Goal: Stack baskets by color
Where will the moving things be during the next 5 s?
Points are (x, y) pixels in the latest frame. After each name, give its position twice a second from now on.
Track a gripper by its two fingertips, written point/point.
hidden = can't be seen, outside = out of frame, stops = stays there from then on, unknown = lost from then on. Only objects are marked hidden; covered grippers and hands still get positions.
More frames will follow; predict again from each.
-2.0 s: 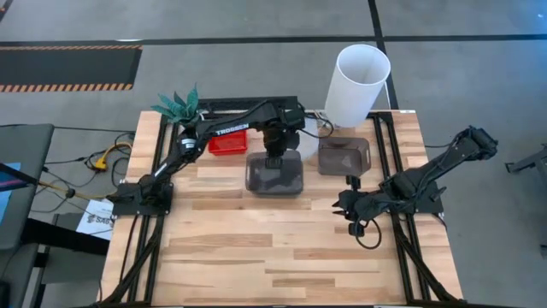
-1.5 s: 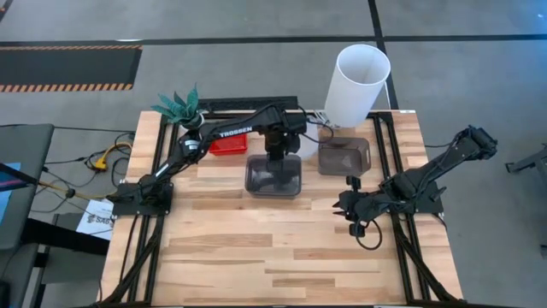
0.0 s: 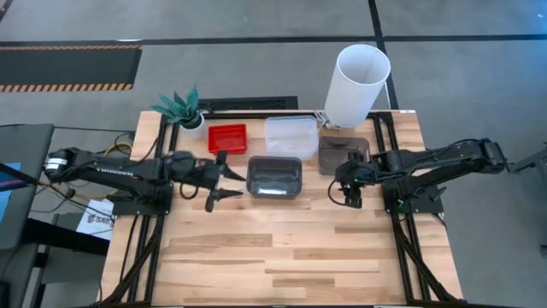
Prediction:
dark gray plastic basket: (274, 177) (274, 177) (274, 177) (274, 177) (274, 177) (274, 177) (279, 177) (286, 177) (289, 176) stops
dark gray plastic basket: (344, 156) (344, 156) (344, 156) (348, 159) (347, 161) (305, 162) (293, 165) (291, 169) stops
dark gray plastic basket: (274, 179) (274, 179) (274, 179) (274, 179) (274, 179) (274, 179) (279, 179) (286, 179) (289, 178) stops
robot's left gripper: (246, 181)/(243, 193) (238, 183)/(236, 195) (237, 187)/(235, 198) (234, 185)/(233, 196) stops
robot's right gripper: (338, 191)/(339, 178) (338, 187)/(338, 174) (340, 180)/(341, 169) (341, 176)/(342, 172) (344, 181)/(344, 181) (312, 185)/(312, 185) (274, 187)/(274, 187) (285, 191)/(285, 191) (289, 191)/(289, 191) (290, 192)/(290, 189) (294, 194)/(293, 182)

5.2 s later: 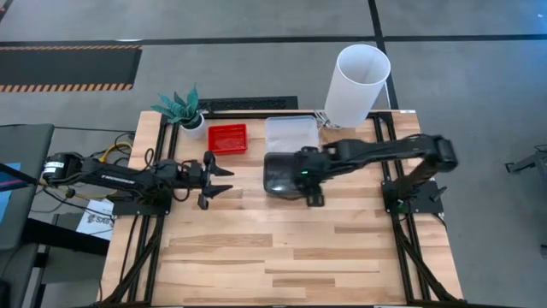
robot's left gripper: (234, 175)/(233, 186) (228, 166)/(227, 177) (219, 163)/(218, 174) (216, 163)/(217, 172) (213, 164)/(214, 173) stops
robot's right gripper: (299, 191)/(298, 177) (321, 184)/(320, 170) (331, 178)/(331, 169) (335, 175)/(335, 174) (343, 173)/(343, 173) stops

